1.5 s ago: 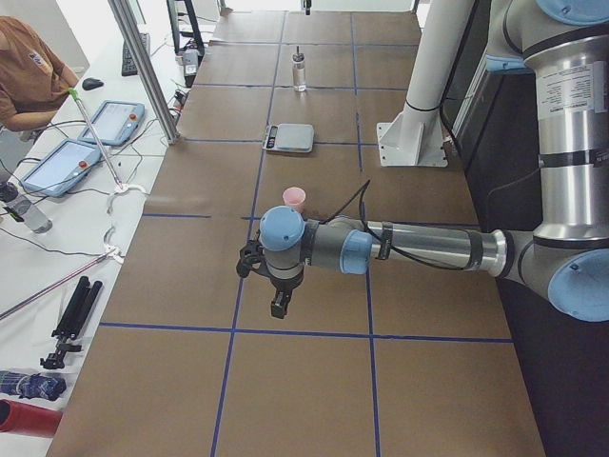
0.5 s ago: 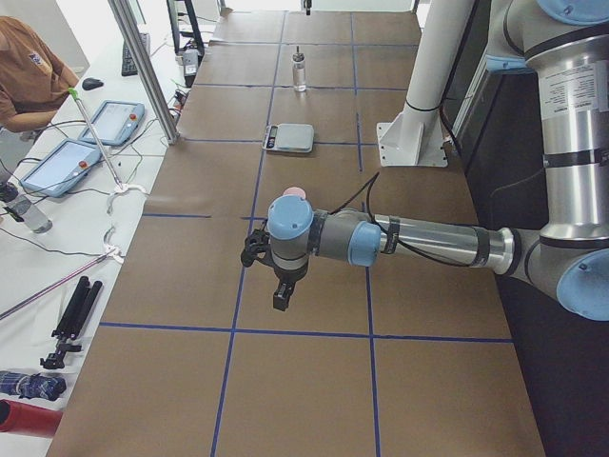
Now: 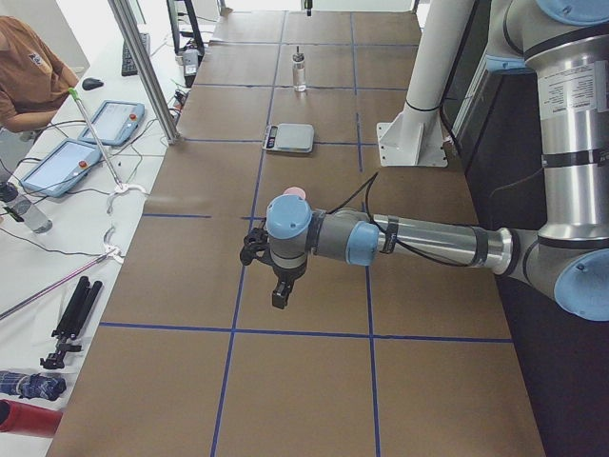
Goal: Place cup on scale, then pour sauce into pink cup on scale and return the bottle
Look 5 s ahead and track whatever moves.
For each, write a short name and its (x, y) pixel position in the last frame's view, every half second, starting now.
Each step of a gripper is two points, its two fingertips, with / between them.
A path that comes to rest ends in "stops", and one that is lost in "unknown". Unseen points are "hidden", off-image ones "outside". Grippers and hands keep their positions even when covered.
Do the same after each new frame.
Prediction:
pink cup: (294, 201) (294, 201) (294, 201) (294, 201) (294, 200) (295, 198) (296, 189) (295, 164) (294, 140) (293, 124) (292, 125)
robot's left gripper: (283, 302)/(297, 272) (283, 270)/(296, 241) (283, 221)/(290, 196) (291, 210)/(296, 188) (297, 217)/(301, 198) (299, 215)/(300, 205) (294, 185)/(294, 185) (300, 132)/(300, 132) (297, 125)/(296, 124) (296, 129)/(296, 128) (296, 130)/(295, 128)

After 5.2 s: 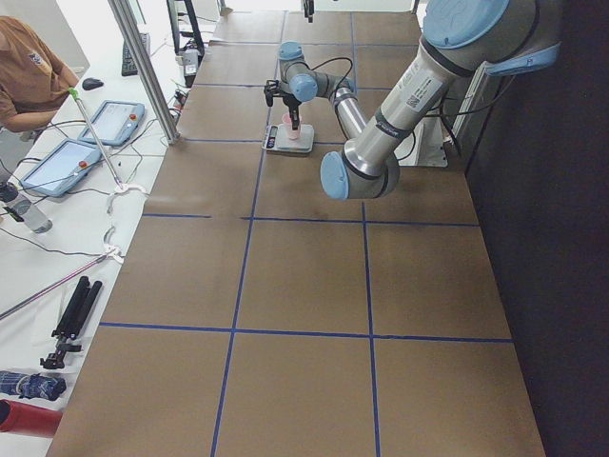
robot's left gripper: (296, 130)/(295, 125) (304, 123)/(303, 115) (295, 133)/(294, 125) (287, 137)/(286, 129) (278, 140)/(278, 130) (273, 145)/(274, 135) (260, 166)/(264, 157) (248, 203)/(256, 194) (250, 226)/(258, 216) stops
robot's right gripper: (311, 20)/(307, 15) (309, 25)/(303, 21) (309, 45)/(303, 41) (318, 63)/(313, 60) (320, 77)/(315, 71) (317, 80)/(313, 71) (312, 75)/(309, 65) (309, 72)/(308, 63) (307, 73)/(306, 64) (304, 78)/(304, 69) (303, 80)/(302, 70)

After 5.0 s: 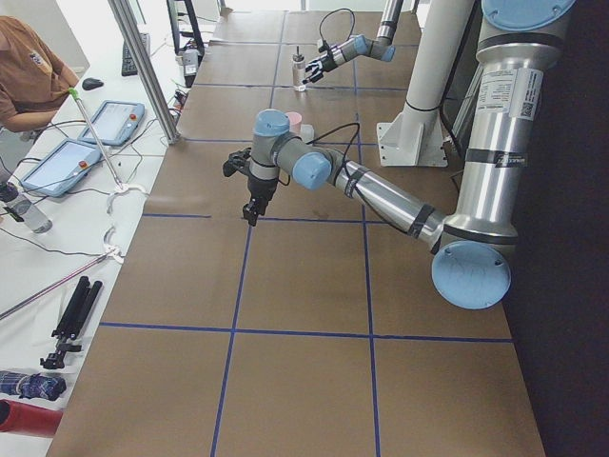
clear glass sauce bottle: (299, 72) (299, 72) (299, 72) (299, 72) (298, 71) (296, 71) (293, 72) (291, 74) (289, 76) (289, 79) (290, 83)
robot's right gripper: (303, 80)/(302, 70) (299, 78)/(299, 68) (296, 77)/(296, 67) (295, 78)/(295, 68) (293, 77)/(293, 70) (292, 74)/(291, 66) (288, 81)/(287, 70) (286, 88)/(285, 75) (286, 90)/(285, 76) stops

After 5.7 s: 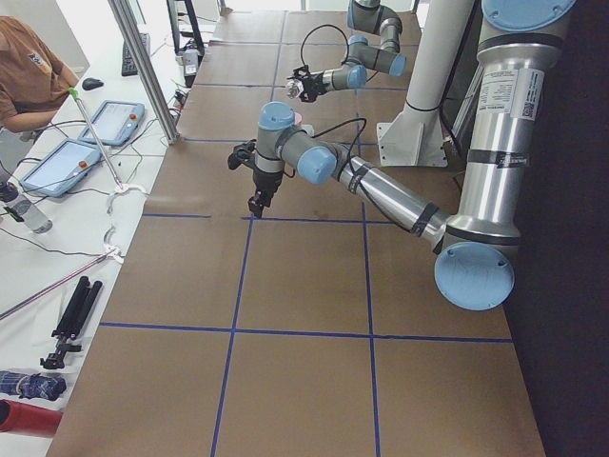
robot's right gripper: (292, 92)/(288, 77) (290, 92)/(286, 78) (288, 92)/(284, 79) (285, 89)/(281, 76) (285, 85)/(281, 74) (285, 84)/(281, 73) (284, 83)/(280, 73) (284, 82)/(279, 73) (283, 81)/(280, 69) (284, 86)/(282, 72) (288, 96)/(286, 81)

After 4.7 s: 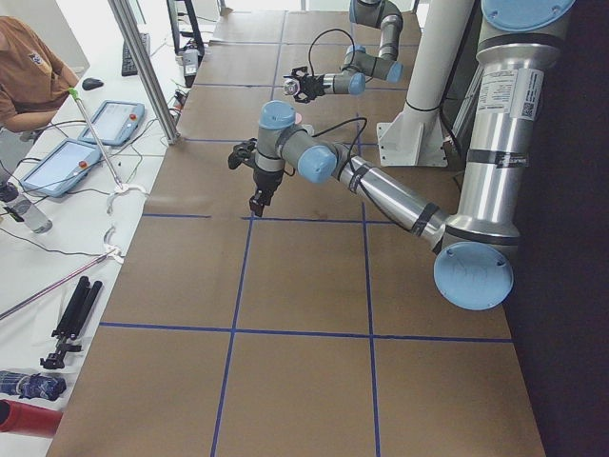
clear glass sauce bottle: (291, 87) (295, 83) (299, 79) (302, 71) (304, 63) (302, 69) (303, 71) stops
robot's right gripper: (286, 91)/(284, 76) (290, 98)/(288, 84) (293, 90)/(292, 79) (298, 77)/(297, 69) (299, 69)/(299, 62) (296, 76)/(297, 69) (295, 76)/(296, 69) (296, 77)/(297, 70) (299, 80)/(299, 73) (300, 81)/(301, 70) (304, 78)/(305, 68)

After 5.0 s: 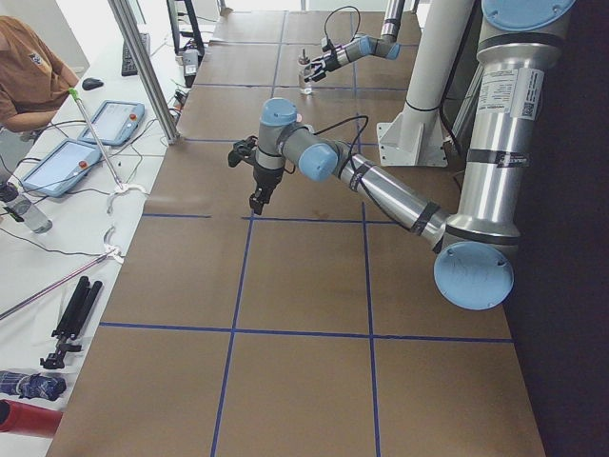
robot's left gripper: (258, 214)/(266, 203) (258, 214)/(265, 204) (258, 216)/(266, 205) (258, 222)/(266, 211) (255, 233)/(263, 222) (244, 264)/(252, 250) (238, 289)/(247, 268) (245, 302)/(259, 272) (245, 295)/(260, 266) (257, 302)/(271, 272) (266, 303)/(277, 272)
robot's right gripper: (305, 78)/(305, 67) (314, 78)/(314, 68) (326, 74)/(324, 65) (328, 63)/(324, 54) (316, 36)/(314, 30) (306, 14)/(301, 7) outside stops

